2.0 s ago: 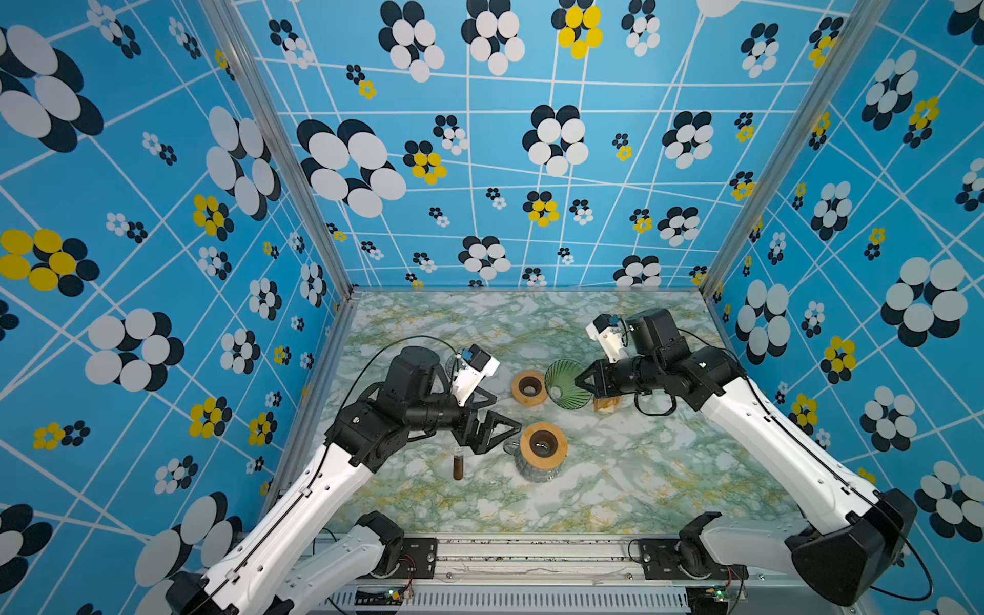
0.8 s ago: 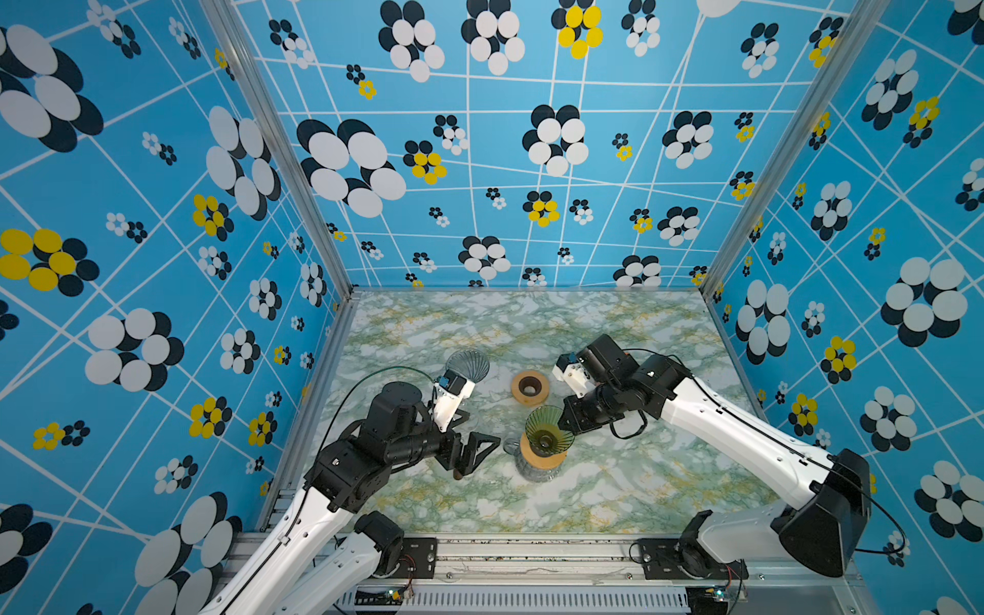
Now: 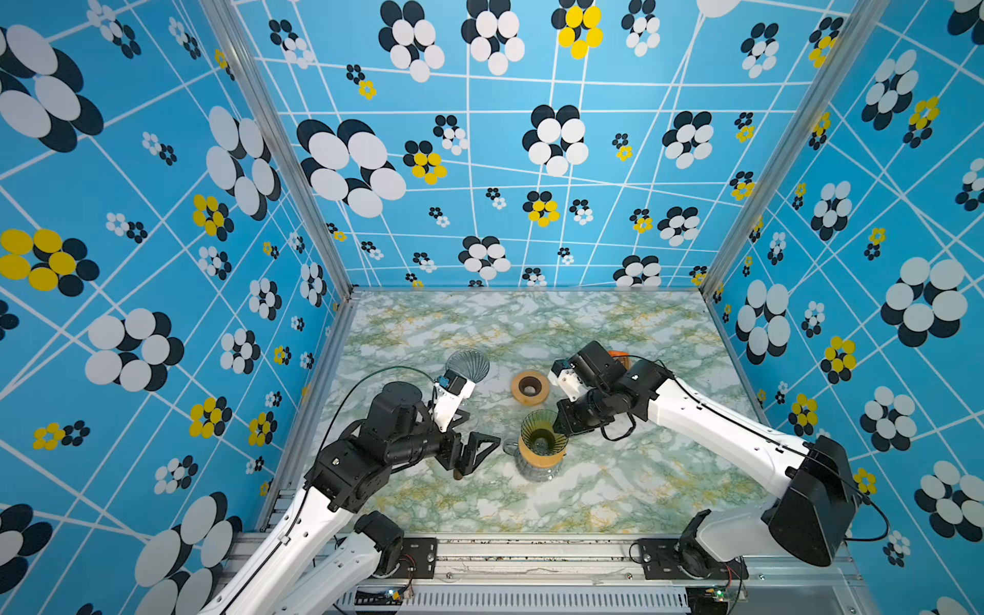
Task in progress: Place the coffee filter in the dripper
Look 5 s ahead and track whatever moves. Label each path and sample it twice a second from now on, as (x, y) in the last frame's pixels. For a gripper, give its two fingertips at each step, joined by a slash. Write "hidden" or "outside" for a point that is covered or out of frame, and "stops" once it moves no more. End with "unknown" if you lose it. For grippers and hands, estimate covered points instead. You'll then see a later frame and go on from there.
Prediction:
robot's right gripper: (554, 430)/(556, 429) (553, 429)/(556, 428) (554, 429)/(556, 428) (557, 429)/(558, 429) (557, 428)/(559, 428) (556, 428)/(557, 427) (550, 426)/(561, 425) (581, 390)/(599, 391) (617, 373)/(630, 375) (615, 369)/(622, 369) (615, 363)/(622, 363)

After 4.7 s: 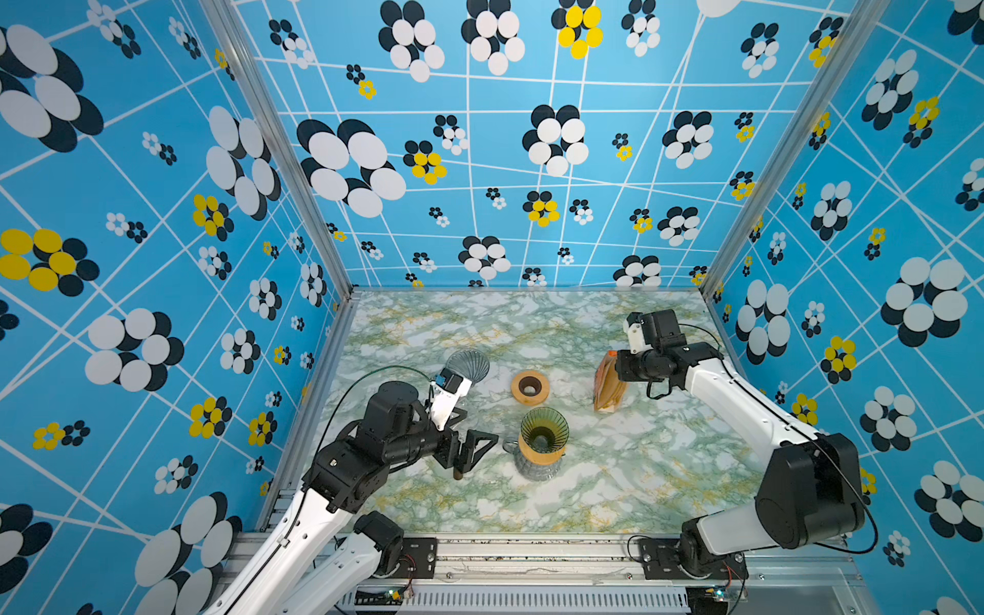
brown paper coffee filter: (607, 381) (607, 381) (608, 381) (610, 377) (606, 377) (575, 409) (557, 427) (546, 425) stops
robot's left gripper: (467, 415)/(497, 438) (467, 415)/(497, 438) (467, 415)/(496, 439) (467, 415)/(497, 439) (465, 413)/(495, 435) (463, 412)/(493, 432) (464, 412)/(494, 432) (463, 412)/(494, 432) (468, 409)/(501, 423) (492, 400)/(531, 411) (498, 411)/(538, 415)
robot's right gripper: (616, 367)/(623, 367) (614, 362)/(619, 362) (616, 361)/(616, 361) (626, 350)/(627, 350) (613, 346)/(614, 346) (583, 379)/(584, 379) (556, 405)/(557, 404) (551, 395)/(555, 394) (547, 395)/(563, 389) (560, 410)/(595, 396) (547, 415)/(582, 399)

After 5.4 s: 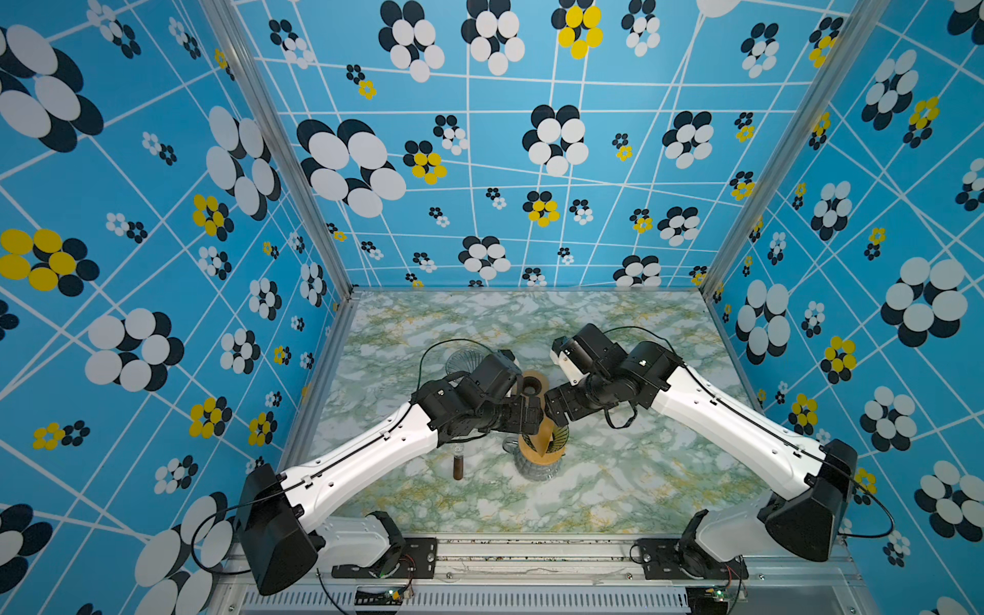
robot's right gripper: (547, 412)/(582, 397) (552, 413)/(585, 399) (553, 422)/(586, 406) (554, 430)/(586, 415) (550, 431)/(581, 415) (550, 435)/(582, 420) (549, 433)/(580, 417) (545, 426)/(576, 411) (542, 425)/(573, 411) (544, 430)/(576, 416) (545, 433)/(576, 419)

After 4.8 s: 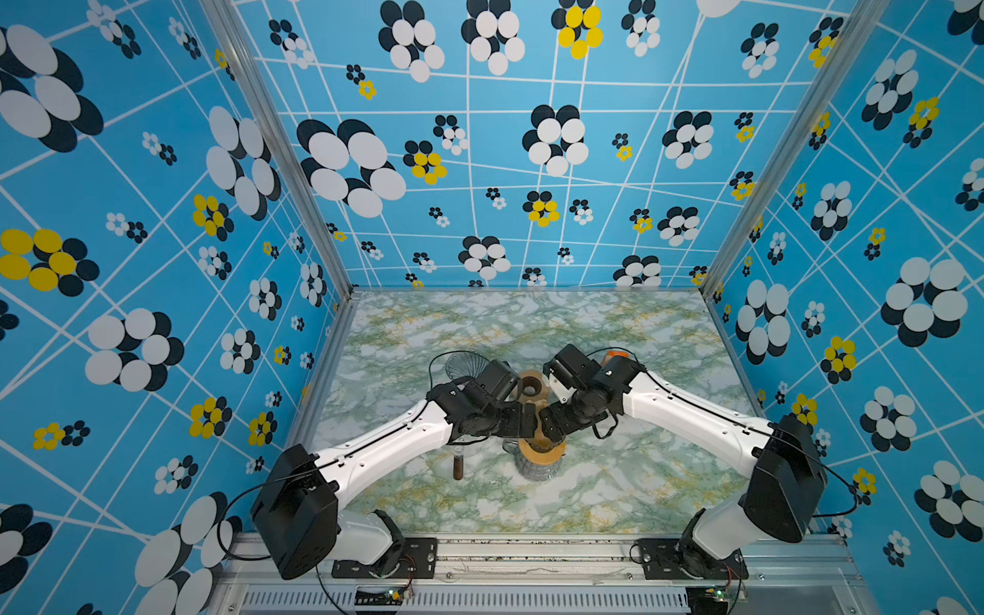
robot's left gripper: (497, 424)/(536, 425) (497, 424)/(536, 425) (497, 424)/(536, 425) (499, 421)/(538, 422) (502, 402)/(541, 402) (464, 376)/(501, 369) (445, 407)/(484, 399) (452, 417)/(490, 413) (496, 376)/(529, 365) (511, 382)/(543, 369) (517, 386)/(547, 372)
robot's right gripper: (545, 432)/(576, 418) (545, 433)/(576, 419) (545, 431)/(577, 417) (551, 406)/(587, 396) (564, 389)/(601, 380) (569, 372)/(603, 369) (565, 373)/(591, 375) (553, 382)/(571, 385) (547, 369)/(562, 375) (545, 373)/(560, 380) (542, 376)/(557, 383)

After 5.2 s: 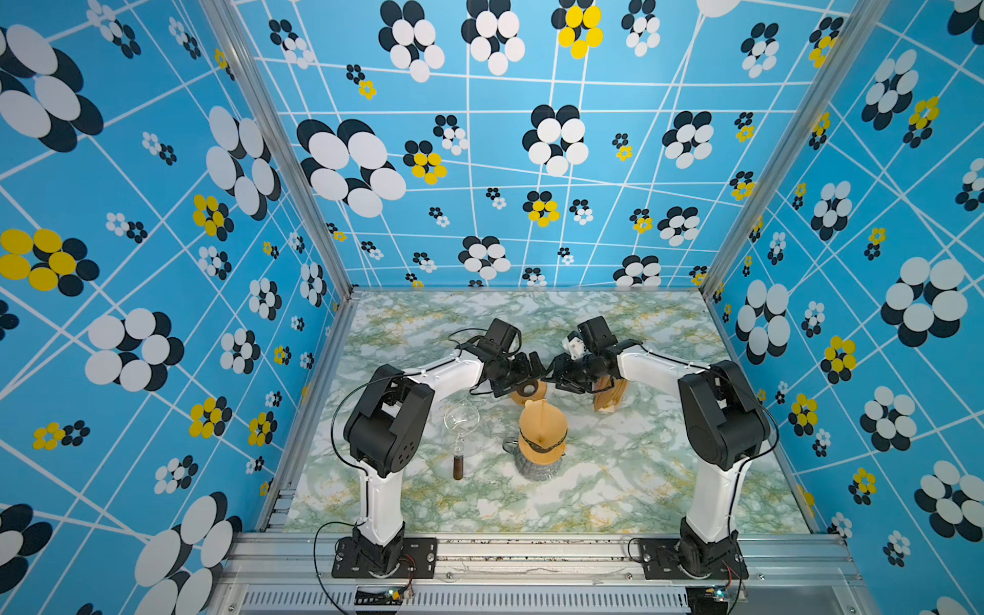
wooden ring dripper holder: (527, 389) (526, 389) (526, 389) (526, 388) (530, 387) (539, 381) (549, 365) (554, 338) (535, 317) (509, 310) (496, 314)
robot's left gripper: (516, 387)/(546, 373) (515, 387)/(544, 373) (514, 386)/(543, 370) (515, 384)/(543, 367) (520, 379)/(546, 361) (522, 358)/(547, 342) (513, 366)/(538, 352) (514, 361)/(537, 349) (493, 336)/(508, 325) (483, 334)/(489, 321) (482, 324)/(481, 314)
robot's right gripper: (541, 379)/(555, 386) (537, 380)/(550, 387) (535, 384)/(543, 389) (534, 382)/(538, 385) (535, 380)/(538, 381) (545, 377)/(549, 378) (558, 365)/(562, 366) (562, 342)/(565, 342) (548, 308)/(550, 310) (523, 303)/(524, 306) (512, 309)/(512, 312)

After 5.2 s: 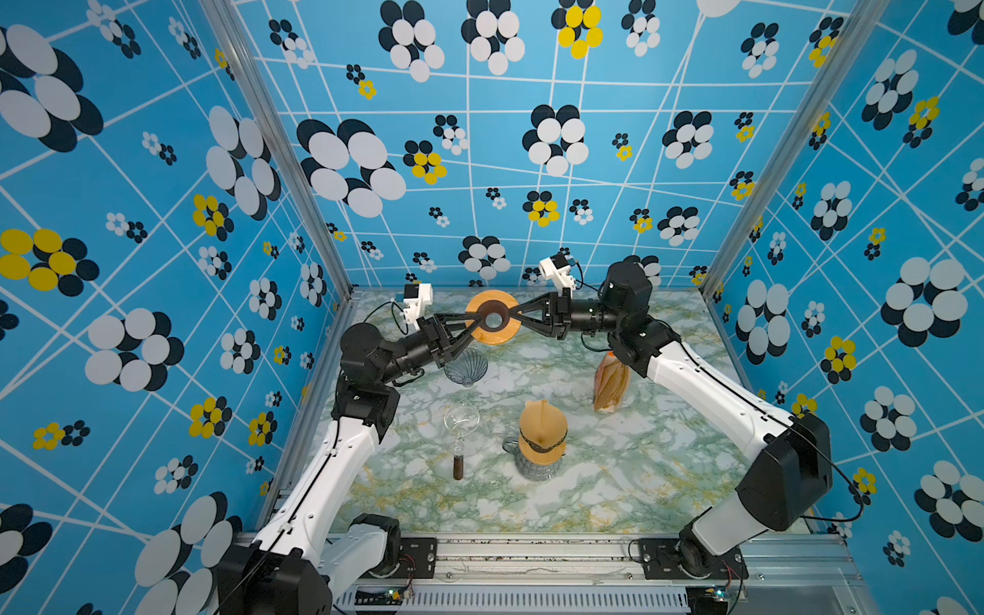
wooden ring dripper holder: (492, 317) (491, 325) (485, 361) (474, 403) (465, 414) stops
robot's left gripper: (481, 325)/(481, 317) (480, 327)/(481, 324) (475, 368)/(475, 365) (461, 416)/(462, 413) (453, 423)/(454, 419) (451, 422)/(452, 417) (450, 420)/(452, 414) (445, 421)/(448, 415) (440, 421)/(444, 414) (433, 408)/(441, 399) (468, 368)/(484, 362)
robot's right gripper: (509, 313)/(510, 316) (509, 314)/(509, 319) (520, 326)/(525, 337) (541, 367)/(559, 368) (545, 376)/(566, 376) (545, 376)/(567, 376) (545, 376)/(567, 375) (545, 377)/(567, 376) (546, 378)/(568, 377) (556, 378)/(585, 376) (600, 370)/(619, 372)

